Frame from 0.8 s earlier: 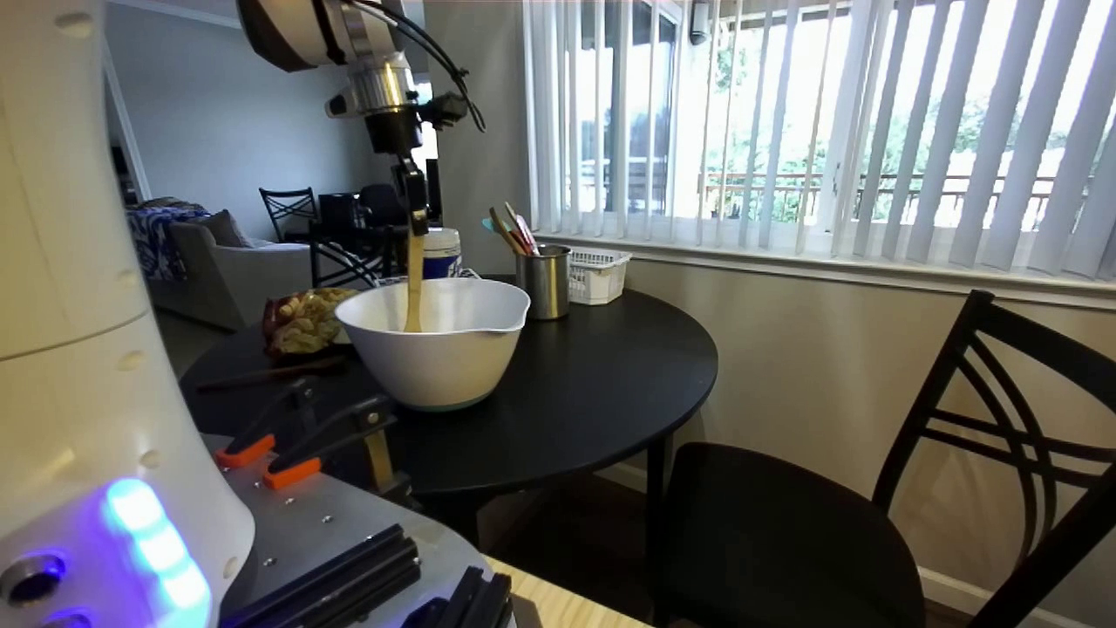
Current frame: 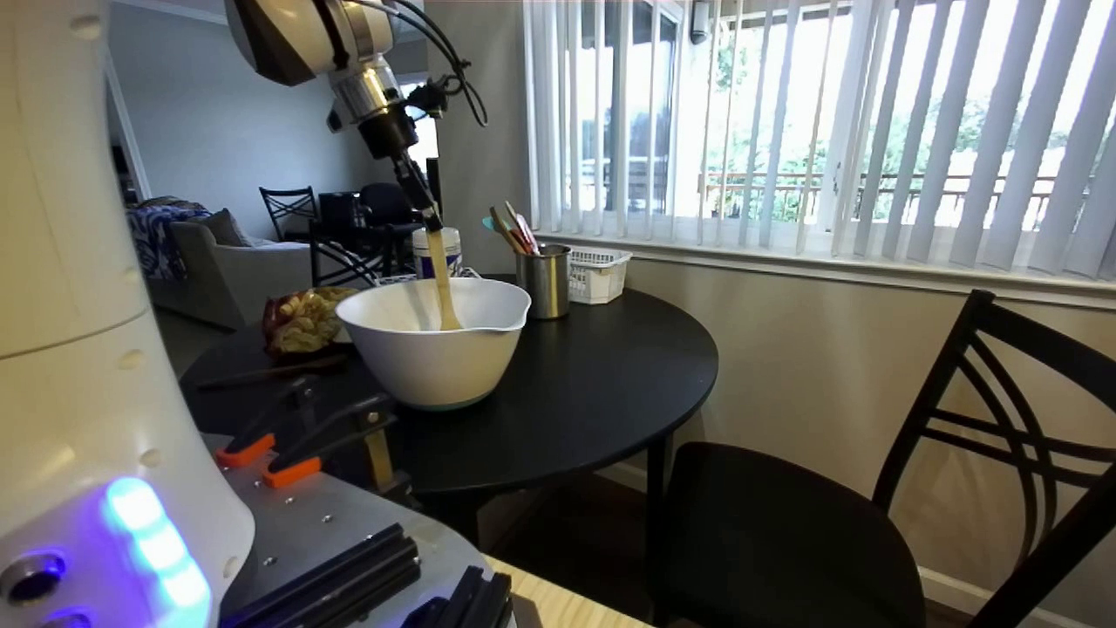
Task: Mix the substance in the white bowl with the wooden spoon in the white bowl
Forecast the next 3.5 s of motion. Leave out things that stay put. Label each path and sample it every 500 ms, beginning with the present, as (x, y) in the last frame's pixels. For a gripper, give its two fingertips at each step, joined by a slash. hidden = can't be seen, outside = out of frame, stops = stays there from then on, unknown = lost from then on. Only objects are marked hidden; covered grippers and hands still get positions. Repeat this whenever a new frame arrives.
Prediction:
wooden spoon: (445, 300) (453, 302) (427, 297) (409, 299) (402, 300) (409, 300) (416, 304) (430, 305)
white mixing bowl: (434, 340) (434, 340) (434, 340) (419, 347) (409, 353) stops
gripper: (438, 229)/(438, 230) (443, 237)/(444, 237) (420, 241)/(422, 241) (400, 235)/(402, 235) (408, 235)/(409, 235) (409, 233)/(411, 233) (414, 235)/(416, 235) (413, 251)/(421, 251)

